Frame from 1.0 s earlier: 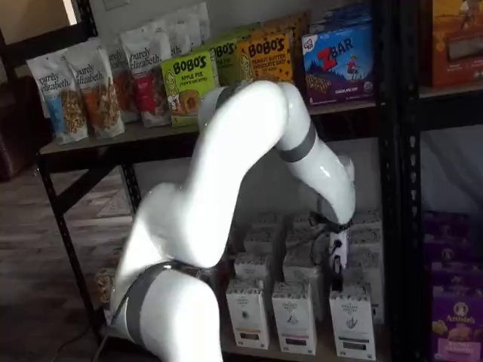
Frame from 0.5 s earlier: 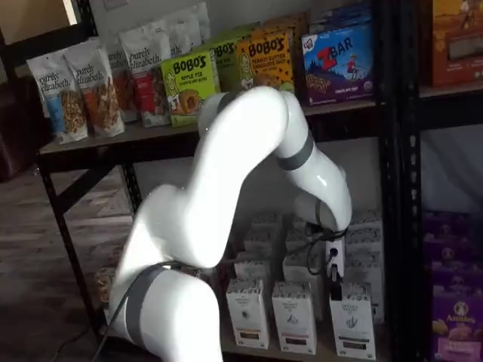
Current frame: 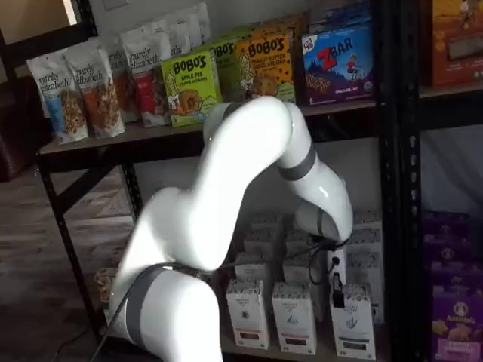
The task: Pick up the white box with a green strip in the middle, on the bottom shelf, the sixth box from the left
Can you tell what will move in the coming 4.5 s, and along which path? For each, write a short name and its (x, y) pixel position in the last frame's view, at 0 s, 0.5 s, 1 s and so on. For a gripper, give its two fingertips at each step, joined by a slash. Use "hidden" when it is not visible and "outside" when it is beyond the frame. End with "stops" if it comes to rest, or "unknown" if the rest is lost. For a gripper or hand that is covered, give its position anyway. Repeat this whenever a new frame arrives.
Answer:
white box with green strip: (352, 322) (352, 322) (352, 322) (352, 322) (352, 322) (352, 323) (352, 323) (348, 326) (339, 328) (330, 325)
gripper: (339, 303)/(340, 278) (343, 306)/(344, 281) (346, 309)/(347, 285) (346, 311)/(346, 286) (345, 310)/(346, 290) (345, 310)/(345, 292) (346, 308)/(346, 294) (341, 311)/(341, 296) (333, 314)/(333, 299) (320, 310)/(321, 295)

